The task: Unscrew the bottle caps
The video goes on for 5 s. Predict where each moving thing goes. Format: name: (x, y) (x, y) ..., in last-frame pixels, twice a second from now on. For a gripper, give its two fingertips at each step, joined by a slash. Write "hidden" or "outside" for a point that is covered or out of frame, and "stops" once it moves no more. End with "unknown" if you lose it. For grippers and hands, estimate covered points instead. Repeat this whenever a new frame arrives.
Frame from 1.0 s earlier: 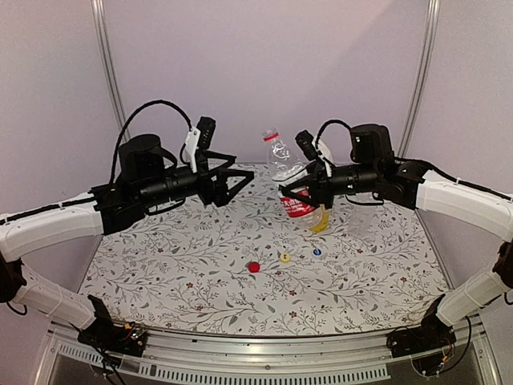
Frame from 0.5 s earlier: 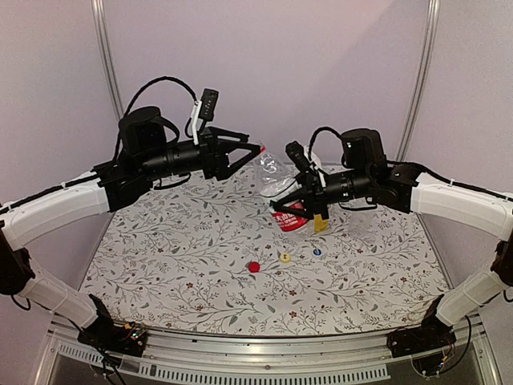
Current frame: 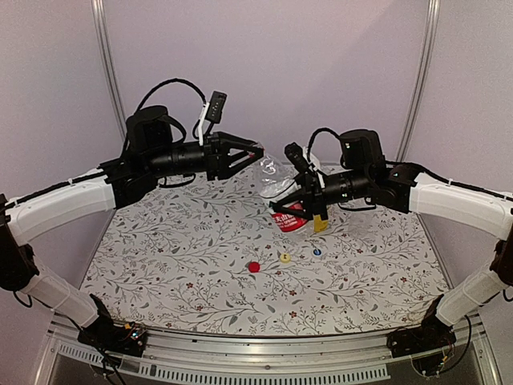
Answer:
clear bottle with red label: (280, 194) (273, 191) (266, 188) (260, 189) (255, 208) stops
robot's left gripper: (256, 146)/(262, 153) (261, 152)/(264, 156) (255, 147)/(258, 151) (241, 150)/(247, 154) (249, 177)/(256, 182) (250, 180)/(257, 184) (249, 178)/(259, 184) (245, 177)/(262, 187) (236, 171)/(260, 187) (195, 160)/(224, 170) (141, 147)/(171, 145)
robot's right gripper: (274, 208)/(275, 197) (274, 208)/(275, 198) (272, 216)/(275, 190) (277, 194)/(295, 171) (289, 178)/(312, 161) (292, 180)/(315, 163) (293, 183)/(316, 167) (293, 185)/(316, 168) (296, 182)/(319, 167) (323, 159)/(350, 155) (348, 142)/(376, 144)

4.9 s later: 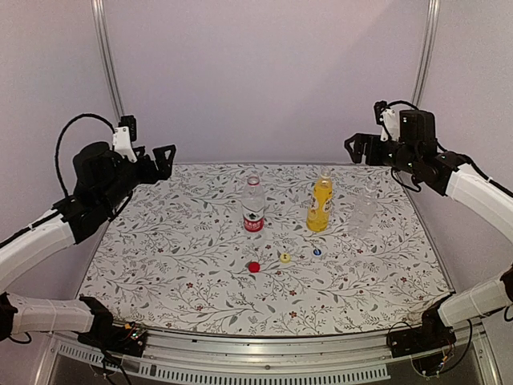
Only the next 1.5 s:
robot's left gripper: (145, 150)/(175, 149) (136, 134)/(167, 133) (122, 139)/(154, 142) (126, 147)/(158, 152)
robot's right gripper: (346, 143)/(374, 145) (357, 133)/(386, 135) (368, 135)/(397, 137) (372, 138)/(401, 138)

